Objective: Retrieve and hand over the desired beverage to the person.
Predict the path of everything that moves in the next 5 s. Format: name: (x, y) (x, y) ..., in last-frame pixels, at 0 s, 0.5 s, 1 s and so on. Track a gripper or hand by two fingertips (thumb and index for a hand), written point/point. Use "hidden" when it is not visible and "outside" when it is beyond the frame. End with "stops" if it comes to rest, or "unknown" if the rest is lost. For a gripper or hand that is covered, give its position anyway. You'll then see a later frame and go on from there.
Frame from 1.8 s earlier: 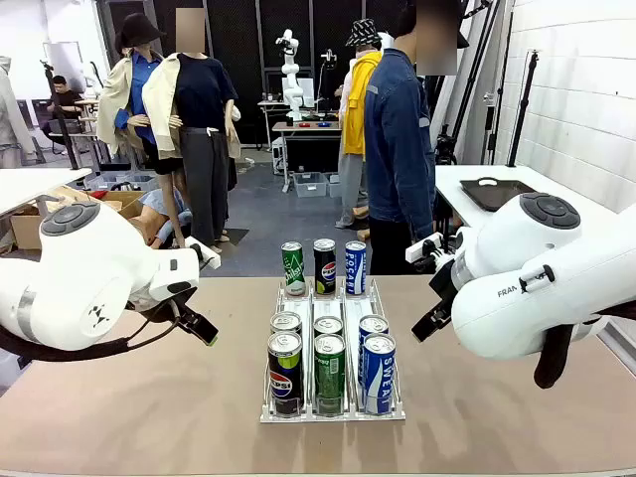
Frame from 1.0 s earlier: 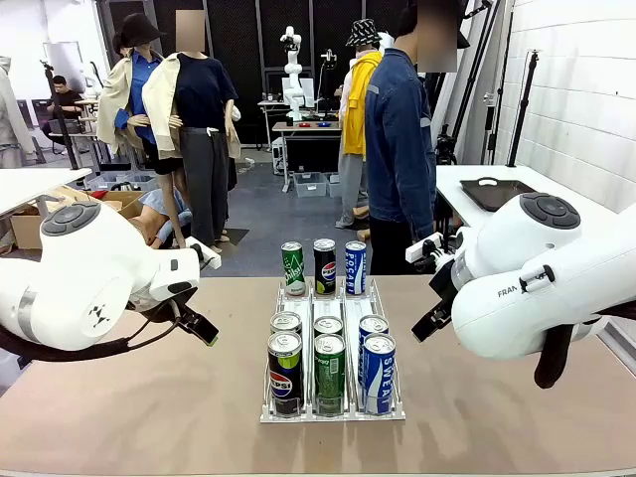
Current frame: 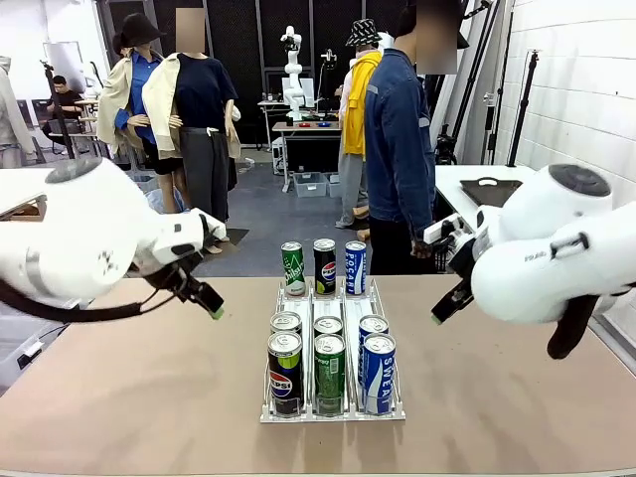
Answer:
black tray: (503, 195) (503, 195) (503, 195) (506, 194) (494, 185) (465, 175) (414, 188) (363, 200) (329, 211) (322, 217) (324, 215)
hand on the left: (430, 250)/(422, 257) (461, 217)/(457, 227) (495, 197)/(492, 210) (526, 196)/(521, 211) (498, 179)/(493, 198) (447, 161)/(441, 187) (383, 170)/(373, 197) (318, 180)/(305, 207) (275, 189)/(261, 217) (269, 195)/(254, 223) (270, 195)/(255, 222)
hand on the right: outside outside outside outside (487, 156)/(489, 167) (481, 145)/(483, 161) (444, 158)/(449, 179) (407, 171)/(415, 197) (380, 179)/(392, 209) (374, 185)/(387, 214) (376, 187)/(389, 214)
robot's left gripper: (216, 312)/(186, 296) (208, 263)/(182, 260) (178, 249)/(158, 256) (128, 214)/(120, 230) (91, 220)/(91, 240) (74, 222)/(77, 244) stops
robot's right gripper: (467, 296)/(437, 318) (484, 258)/(461, 271) (488, 251)/(470, 249) (501, 251)/(489, 244) (519, 242)/(518, 229) (545, 243)/(549, 230) (555, 244)/(560, 230) stops

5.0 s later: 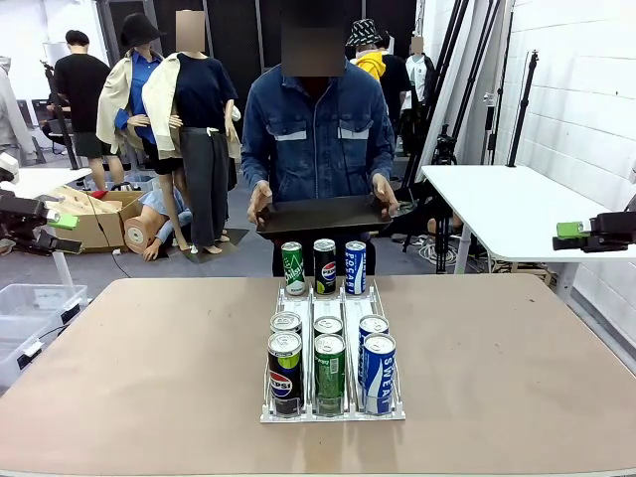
black tray: (324, 215) (324, 222) (325, 229) (325, 235) stops
green Chilsung can: (293, 268) (293, 268) (293, 268) (293, 268) (293, 265) (291, 241) (288, 202) (286, 178) (287, 178) (287, 179) (287, 184)
hand on the left: (270, 195)/(255, 222) (275, 201)/(259, 225) (289, 226)/(267, 248) (301, 249)/(275, 268) (304, 257)/(281, 265) (303, 234)/(278, 241) (300, 192)/(276, 199) (299, 168)/(275, 174) (300, 169)/(276, 175) (300, 170)/(276, 176) (300, 174)/(276, 180)
hand on the right: (376, 187)/(389, 214) (381, 211)/(389, 225) (382, 221)/(389, 233) (383, 230)/(389, 240) stops

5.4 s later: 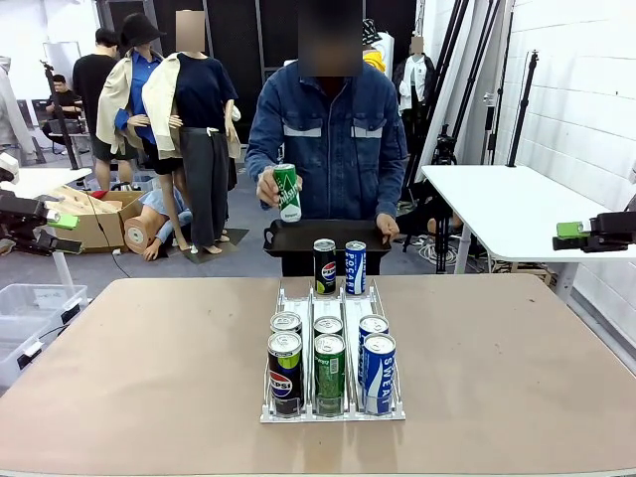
green Chilsung can: (288, 193) (292, 242) (295, 268) stops
hand on the left: (300, 183)/(276, 190) (305, 232)/(281, 241) (307, 258)/(284, 267) (297, 236)/(262, 255) (282, 230)/(257, 248) (268, 226)/(251, 242) (268, 225)/(252, 241) (271, 224)/(256, 239) (274, 223)/(258, 237) outside (275, 223)/(260, 237)
robot's left gripper: (76, 225)/(80, 246) (76, 225)/(80, 246) (76, 225)/(80, 246) (77, 225)/(80, 246) (87, 224)/(92, 244) (117, 233)/(116, 252) (172, 264)/(163, 274) (237, 279)/(218, 280) (285, 286)/(258, 280) (324, 296)/(292, 284) (339, 321)/(305, 301)

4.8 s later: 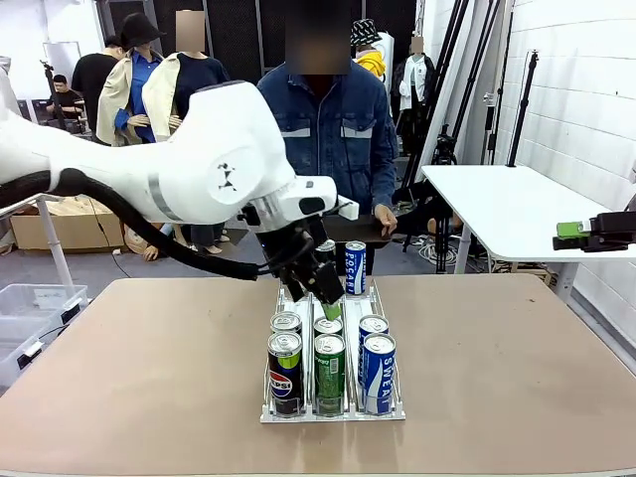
robot's left gripper: (332, 313)/(299, 296) (351, 324)/(317, 302) (348, 322)/(314, 300) (348, 322)/(314, 301) (347, 334)/(309, 311) (354, 338)/(310, 317) (352, 340)/(306, 322) (352, 350)/(306, 333) (354, 351)/(308, 335) (352, 355)/(307, 339) (353, 362)/(308, 346)

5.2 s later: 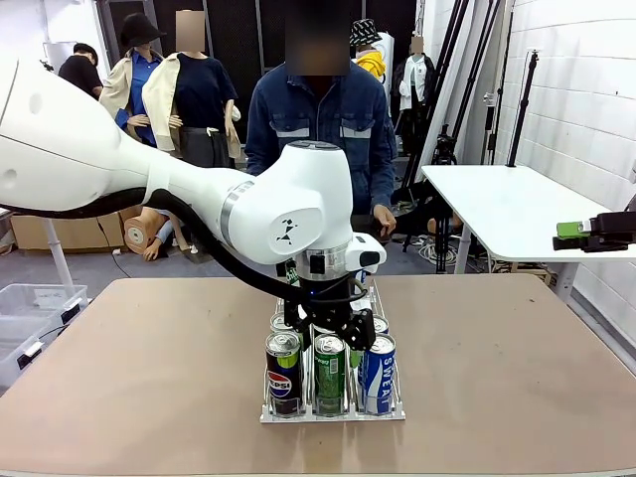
green Chilsung can: (330, 374) (330, 374) (330, 374) (330, 374) (331, 374) (334, 361) (339, 307) (323, 259) (271, 236) (214, 241) (189, 247)
green Chilsung can: (328, 355) (328, 355) (328, 355) (328, 355) (328, 355) (329, 351) (330, 363) (330, 374) stops
robot's left gripper: (353, 362)/(308, 346) (354, 362)/(309, 346) (349, 366)/(314, 353) (344, 365)/(317, 354) (344, 365)/(317, 354) (348, 354)/(319, 344) (358, 292)/(329, 283) (348, 250)/(318, 242) (286, 219)/(259, 211) (225, 230)/(202, 224) (188, 234)/(165, 228)

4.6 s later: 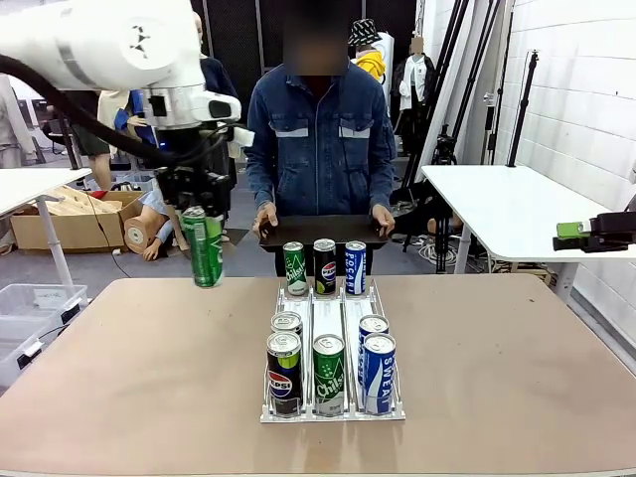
black tray: (324, 232) (324, 232) (325, 232) (326, 232) (329, 220) (333, 213) (331, 232) (329, 251) (327, 268) stops
green Chilsung can: (203, 246) (185, 247) (183, 249) (183, 249) (183, 249) (183, 249) (183, 250) (183, 250) (183, 251) (195, 247) (218, 240)
hand on the left: (274, 224)/(259, 236) (275, 224)/(259, 236) (276, 224)/(260, 236) (277, 224)/(261, 236) (281, 209)/(262, 223) (282, 197)/(260, 214) (272, 216)/(250, 235) (261, 234)/(240, 256) (251, 250)/(231, 275) stops
hand on the right: (383, 223)/(387, 234) (383, 223)/(387, 234) (384, 223)/(388, 234) (385, 224)/(389, 235) (389, 209)/(396, 223) (394, 196)/(404, 215) (402, 210)/(412, 233) (411, 223)/(421, 250) (415, 234)/(426, 266) stops
robot's left gripper: (212, 234)/(190, 228) (190, 234)/(167, 228) (190, 237)/(167, 231) (190, 237)/(167, 231) (190, 237)/(167, 231) (190, 237)/(167, 231) (190, 237)/(167, 231) (190, 237)/(167, 231) (191, 238)/(168, 232) (199, 237)/(175, 232) (225, 222)/(201, 217)

